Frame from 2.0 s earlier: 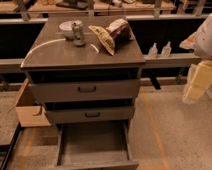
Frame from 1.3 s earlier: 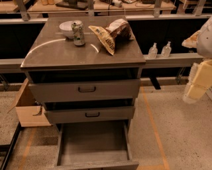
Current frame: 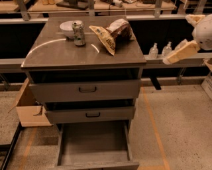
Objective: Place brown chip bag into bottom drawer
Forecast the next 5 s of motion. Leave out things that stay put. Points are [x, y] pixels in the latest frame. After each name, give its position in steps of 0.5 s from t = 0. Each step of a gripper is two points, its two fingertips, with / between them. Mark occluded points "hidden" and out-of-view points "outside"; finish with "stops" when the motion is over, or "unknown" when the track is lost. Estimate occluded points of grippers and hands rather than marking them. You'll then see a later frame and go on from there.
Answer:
robot gripper: [165, 62]/[186, 17] [151, 40]/[180, 2] [148, 36]/[177, 0] [146, 40]/[167, 1] [141, 46]/[153, 5] [141, 38]/[151, 1] [139, 34]/[144, 0] [137, 35]/[137, 0] [133, 37]/[130, 0] [129, 40]/[122, 0] [124, 43]/[114, 1]

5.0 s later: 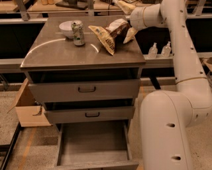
brown chip bag: [113, 35] [113, 35] [112, 34] [113, 33] [117, 30] [122, 27] [130, 23] [126, 33] [125, 30] [123, 24] [115, 26]
robot gripper: [124, 43]/[114, 1] [121, 44]/[113, 7] [118, 41]/[111, 18] [116, 36]/[111, 25] [118, 31]/[116, 22] [123, 27]/[123, 18] [131, 23]/[133, 13] [129, 31]/[132, 20] [128, 28]/[132, 16] [126, 23]/[131, 9] [118, 24]/[124, 7]

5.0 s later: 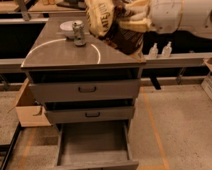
brown chip bag: [115, 26] [93, 51] [83, 70] [79, 85] [79, 104] [83, 108] [93, 120] [94, 125] [96, 129] [97, 136] [96, 140]
robot gripper: [118, 24]/[124, 7] [97, 51]/[100, 37] [86, 70]/[89, 58] [81, 85]/[83, 74] [79, 102]/[79, 92] [83, 106]/[83, 97] [92, 119]/[91, 111] [93, 123]/[92, 116] [94, 127]/[94, 121] [95, 134]/[94, 128] [94, 139]/[94, 133]

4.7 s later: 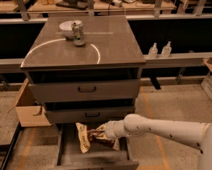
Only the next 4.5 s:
brown chip bag: [97, 138] [96, 141] [95, 144] [95, 146] [95, 148] [95, 150] [96, 152] stops
robot gripper: [95, 137]/[94, 131] [94, 140]/[93, 134] [93, 143]/[92, 137] [92, 145]/[91, 139] [92, 146]/[91, 141] [92, 149]/[91, 141] [93, 155]/[92, 138] [98, 158]/[98, 133] [104, 154]/[104, 136] [108, 151]/[109, 138]

